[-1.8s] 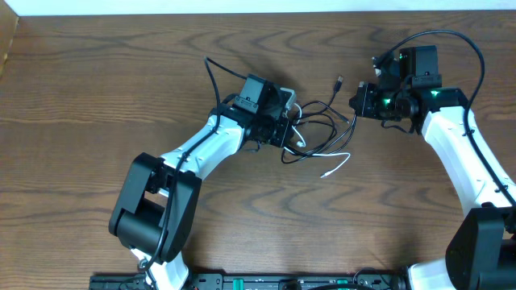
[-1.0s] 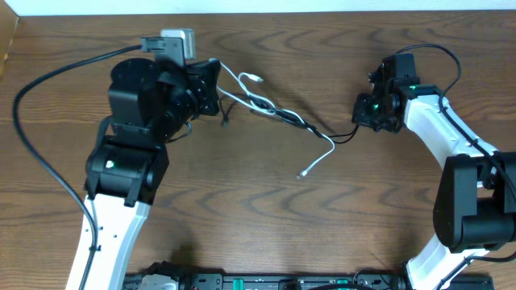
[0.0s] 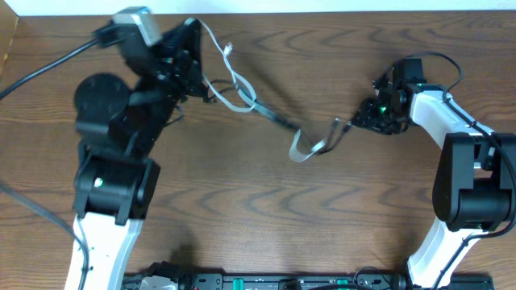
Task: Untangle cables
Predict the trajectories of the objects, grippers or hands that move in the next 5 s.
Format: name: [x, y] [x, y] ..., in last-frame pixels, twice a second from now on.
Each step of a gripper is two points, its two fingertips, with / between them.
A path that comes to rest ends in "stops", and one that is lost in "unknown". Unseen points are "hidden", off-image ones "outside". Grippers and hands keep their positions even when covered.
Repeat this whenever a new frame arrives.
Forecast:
white cable: [246, 93] [244, 96] [240, 106] [229, 109] [234, 109] [240, 105] [243, 109] [238, 98] [224, 88] [232, 90] [226, 113]
black USB cable: [278, 115] [269, 127] [267, 133] [252, 133] [259, 131] [265, 128] [264, 126] [279, 115] [318, 96] [348, 98] [330, 118]
thin black cable: [278, 117] [270, 130] [268, 136] [253, 136] [260, 134] [266, 130] [266, 129] [281, 117] [320, 97] [350, 99] [333, 118]
robot's left gripper: [196, 22]/[198, 23] [234, 34]/[235, 34] [234, 30]/[235, 30] [232, 31]/[234, 31] [232, 31]/[233, 31] [233, 32]/[234, 32] [232, 31]/[233, 31] [207, 26]/[208, 26] [135, 51]/[136, 50] [121, 62]/[122, 61] [134, 50]/[135, 49]
robot's right gripper: [353, 121]/[366, 126] [312, 97]/[330, 87] [252, 107]/[266, 101] [218, 129]/[230, 121] [243, 123]/[255, 119] [245, 117]/[262, 110] [234, 129]/[248, 120] [264, 122]/[264, 122] [324, 98]/[324, 98] [355, 87]/[377, 91] [344, 90]/[363, 91]

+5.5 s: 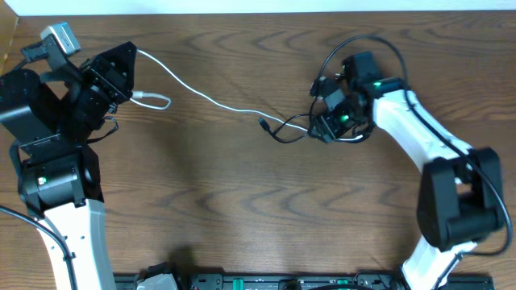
white cable: [226, 105] [222, 101] [199, 89] [145, 107] [183, 109] [202, 109] [226, 100] [289, 76] [432, 74] [504, 72] [500, 73]
black USB cable: [327, 121] [335, 116] [375, 96] [389, 113] stops
thin black cable: [331, 121] [337, 118] [376, 98] [390, 116] stops
robot's left gripper: [131, 47]/[132, 46] [128, 46]/[129, 45] [60, 59]/[61, 58] [81, 57]/[81, 56] [178, 55]/[178, 54] [173, 40]/[174, 39] [172, 41]/[175, 38] [176, 71]/[190, 55] [194, 97]/[218, 84] [236, 111]/[266, 106] [250, 108]/[281, 108]
robot's right gripper: [310, 133]/[326, 122] [317, 123]/[317, 123] [378, 87]/[378, 87] [359, 88]/[378, 94] [321, 98]/[341, 79] [238, 132]/[237, 100] [214, 121]/[214, 121] [309, 22]/[309, 22] outside outside outside

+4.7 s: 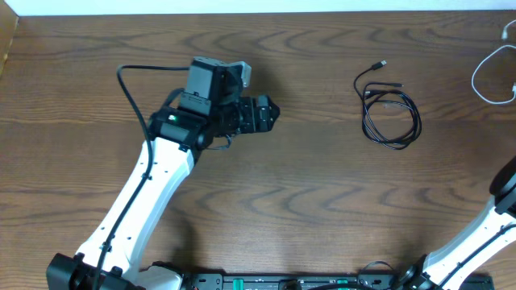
black USB cable: [389, 112] [389, 112] [389, 112] [389, 112] [389, 112] [389, 112] [364, 111] [332, 109] [342, 112] [339, 115] [337, 117]
thin black cable: [391, 117] [391, 117] [391, 117] [391, 117] [391, 117] [391, 117] [366, 114] [334, 110] [342, 114] [339, 116] [337, 119]
robot's left gripper: [248, 112]/[279, 112] [250, 108]/[282, 108] [270, 108]/[300, 109] [262, 114]/[292, 108] [238, 115]/[268, 106] [237, 116]/[267, 109] [237, 116]/[267, 109] [274, 99]/[301, 95] [298, 109]/[320, 110] [305, 136]/[330, 119] [313, 149]/[333, 132]
robot's right gripper: outside outside [455, 36]/[480, 53] [386, 87]/[404, 95] [353, 94]/[367, 94] [352, 100]/[364, 99] [337, 107]/[337, 107] [340, 62]/[340, 62] [339, 65]/[339, 65] stops

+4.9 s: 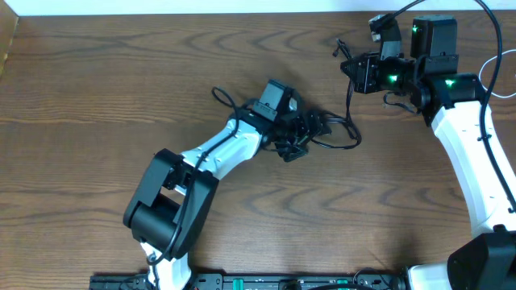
black USB cable: [337, 117] [339, 119] [352, 121] [316, 112] [290, 112] [297, 129] [312, 132] [317, 129] stops
thin black cable: [337, 118] [339, 121] [352, 122] [316, 113] [290, 113] [297, 131] [311, 135] [315, 132] stops
robot's left gripper: [309, 150]/[331, 131] [325, 147]/[333, 140] [325, 124]/[326, 124] [274, 83]/[275, 83] [190, 97]/[191, 96] [245, 112]/[255, 113] [251, 109]/[266, 111] [286, 132]/[300, 134] [291, 159]/[306, 157] [302, 156]/[309, 153] [316, 151]/[317, 151]
robot's right gripper: [342, 66]/[342, 66] [344, 69]/[344, 69] [398, 62]/[398, 62] [424, 86]/[424, 86] [417, 98]/[417, 98] [371, 90]/[376, 91] [355, 77]/[383, 80] [345, 84]/[372, 85] stops

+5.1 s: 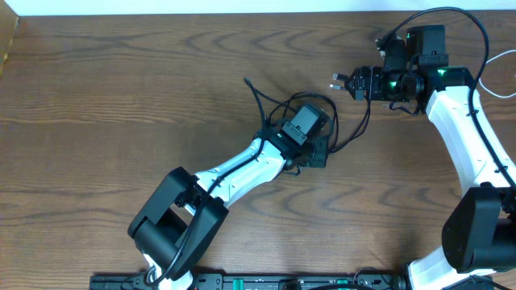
black USB cable: [317, 129] [317, 129] [317, 129] [319, 126] [313, 111] [272, 100] [225, 107] [215, 106] [214, 106] [205, 85] [199, 69]
thin black cable: [315, 132] [315, 132] [315, 132] [317, 132] [317, 133] [304, 135] [288, 137] [284, 142] stops
robot's left gripper: [318, 154]/[324, 155] [316, 150]/[329, 156] [317, 153]/[327, 158] [326, 159]/[327, 160] [307, 73]/[309, 74] outside outside outside/[151, 1] [190, 20]/[193, 21] [215, 23]/[217, 24] [123, 11]/[126, 11]
robot's right gripper: [346, 84]/[376, 85] [346, 84]/[376, 85] [346, 83]/[376, 85] [345, 83]/[377, 84] [334, 76]/[362, 77] [309, 80]/[335, 76] [261, 108]/[284, 86] [222, 142]/[230, 117] [236, 107]/[236, 107] [271, 79]/[282, 75] [209, 133]/[217, 125]

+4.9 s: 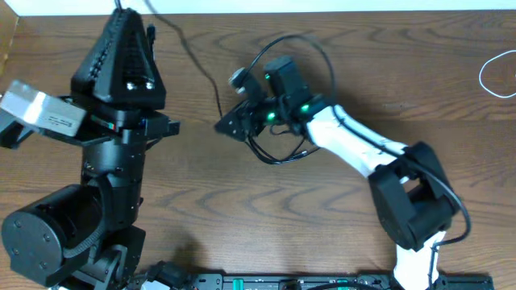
black USB cable: [198, 68] [206, 71] [266, 65] [285, 81] [290, 88] [292, 96] [294, 103] [335, 94] [418, 80] [471, 112] [507, 138]
robot's left gripper: [131, 12]/[133, 12] [140, 18]/[143, 18] [282, 99]/[283, 100] [301, 122]/[302, 123] [297, 143]/[298, 144] [295, 140]/[295, 141] [294, 139]/[295, 140] [281, 127]/[297, 141] stops
robot's right gripper: [216, 128]/[230, 115] [221, 119]/[221, 119] [265, 74]/[265, 74] [287, 77]/[287, 77] [291, 87]/[291, 87] [294, 95]/[293, 98] [277, 107]/[277, 107] [321, 70]/[321, 70] [438, 39]/[438, 39] [505, 59]/[505, 59] outside

